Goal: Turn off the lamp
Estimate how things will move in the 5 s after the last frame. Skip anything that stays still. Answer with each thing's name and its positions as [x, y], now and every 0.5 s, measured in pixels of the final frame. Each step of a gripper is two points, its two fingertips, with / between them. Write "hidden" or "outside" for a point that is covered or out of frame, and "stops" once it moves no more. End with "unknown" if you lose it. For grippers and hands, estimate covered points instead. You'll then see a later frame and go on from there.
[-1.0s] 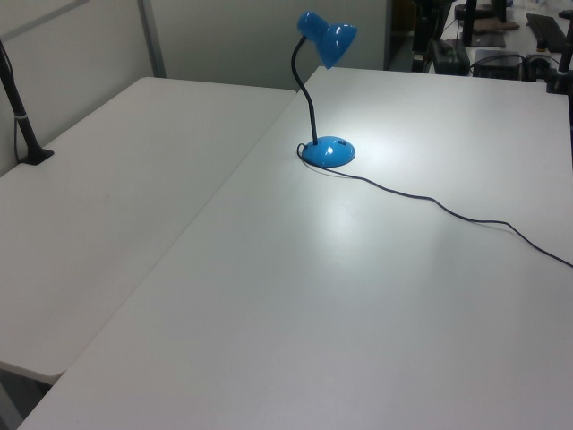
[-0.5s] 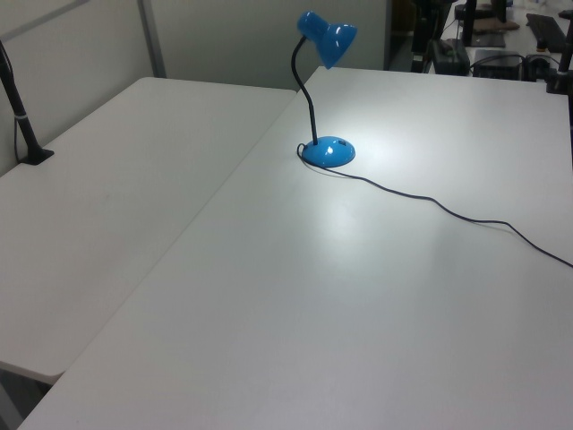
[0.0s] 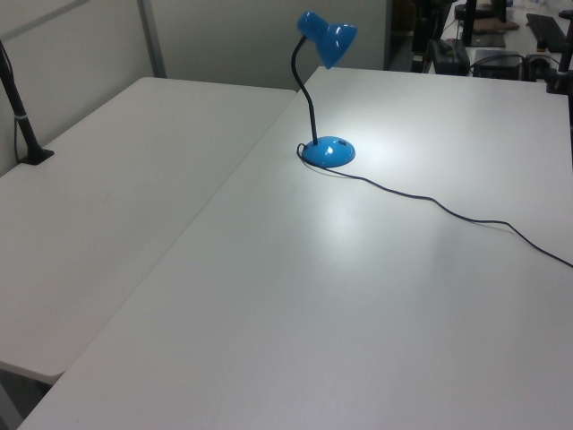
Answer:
gripper: [423, 55]/[416, 72] [425, 62]/[429, 79] [428, 82]/[431, 93] [404, 111]/[404, 111] [379, 122]/[379, 122] [363, 120]/[363, 120] [361, 129]/[361, 130] [354, 132]/[354, 132] [350, 140]/[349, 140] stops

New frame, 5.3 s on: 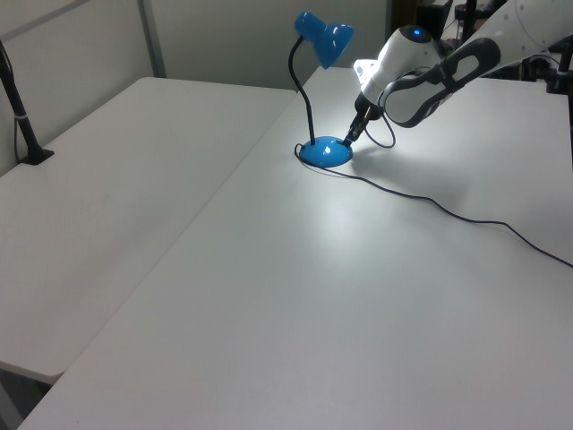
gripper: [347, 144]/[347, 144] [347, 144]/[347, 144] [347, 144]/[347, 144] [347, 144]/[347, 144] [347, 143]/[346, 143] [343, 138]/[343, 138] [344, 142]/[344, 142] [344, 142]/[344, 142] [366, 143]/[366, 144] [405, 93]/[400, 101] [419, 69]/[411, 85]

